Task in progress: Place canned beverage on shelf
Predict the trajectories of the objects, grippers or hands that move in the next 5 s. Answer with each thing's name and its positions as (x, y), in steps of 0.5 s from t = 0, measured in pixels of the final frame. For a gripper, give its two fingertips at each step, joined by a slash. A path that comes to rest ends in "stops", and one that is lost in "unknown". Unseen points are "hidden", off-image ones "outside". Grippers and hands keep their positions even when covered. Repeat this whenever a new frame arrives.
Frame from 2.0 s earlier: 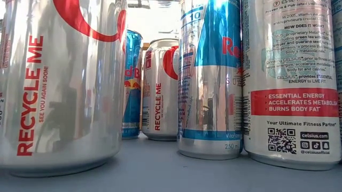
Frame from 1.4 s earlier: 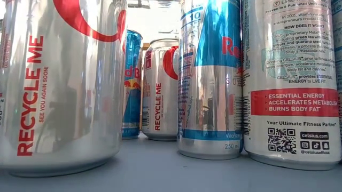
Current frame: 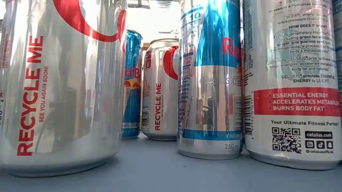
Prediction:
white Celsius can: (293, 79) (292, 79) (276, 49) (287, 13) (268, 18) (249, 24) hidden hidden hidden hidden hidden
robot's right gripper: outside/(266, 20) outside/(266, 15) outside outside outside (248, 15)/(248, 20) (234, 43)/(237, 47) (233, 70)/(237, 73) (227, 69)/(231, 74) (227, 66)/(231, 72) (235, 49)/(237, 54)

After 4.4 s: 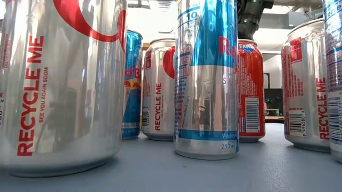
robot's right gripper: (226, 70)/(231, 75) (234, 49)/(237, 54) (234, 51)/(234, 54) (235, 59)/(235, 65) (233, 66)/(234, 70) (222, 70)/(224, 74) (218, 58)/(217, 62) (220, 75)/(220, 76) (220, 92)/(222, 92) (225, 91)/(226, 91) (238, 86)/(244, 86)

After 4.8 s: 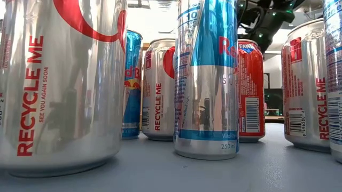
robot's right gripper: (233, 84)/(235, 85) (237, 85)/(248, 87) (237, 95)/(250, 96) (229, 88)/(242, 87) (228, 88)/(241, 87) (224, 87)/(238, 87) (214, 74)/(227, 76) (241, 60)/(242, 57) (248, 64)/(242, 59) (245, 64)/(242, 64) (242, 62)/(244, 67)

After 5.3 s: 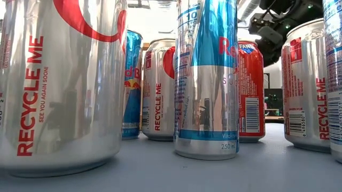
robot's right gripper: (242, 70)/(246, 74) (234, 75)/(236, 76) (229, 88)/(231, 88) (228, 87)/(234, 89) (231, 81)/(241, 84) (226, 89)/(237, 89) (220, 93)/(232, 90) (221, 92)/(235, 89) (220, 80)/(235, 79) (239, 65)/(246, 63) (246, 63)/(245, 62)

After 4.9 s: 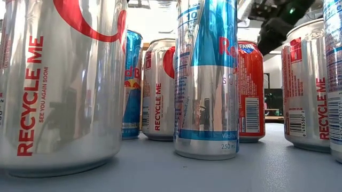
robot's left gripper: outside outside outside outside outside outside outside outside outside (174, 2)/outside (206, 20)/(206, 13)
robot's right gripper: (248, 64)/(248, 63) (236, 64)/(233, 64) (230, 78)/(227, 78) (228, 82)/(227, 83) (226, 81)/(229, 81) (225, 80)/(230, 81) (226, 81)/(230, 82) (223, 78)/(228, 80) (220, 70)/(224, 73) (231, 31)/(233, 37) (252, 9)/(253, 19)

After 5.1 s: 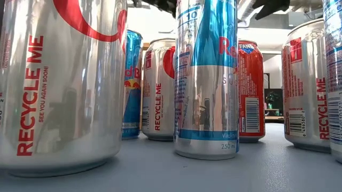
robot's left gripper: (212, 23)/(213, 16) (223, 45)/(226, 41) (224, 52)/(228, 50) (227, 58)/(231, 56) (228, 65)/(232, 64) (229, 73)/(234, 72) (228, 73)/(233, 72) (231, 64)/(237, 63) (231, 63)/(238, 61) (231, 66)/(237, 64) (228, 77)/(234, 75)
robot's right gripper: (254, 11)/(255, 20) (257, 15)/(258, 24) (257, 16)/(259, 24) (257, 16)/(259, 25) (257, 16)/(259, 25) (257, 16)/(259, 25) (257, 16)/(259, 25) (259, 17)/(260, 26) stops

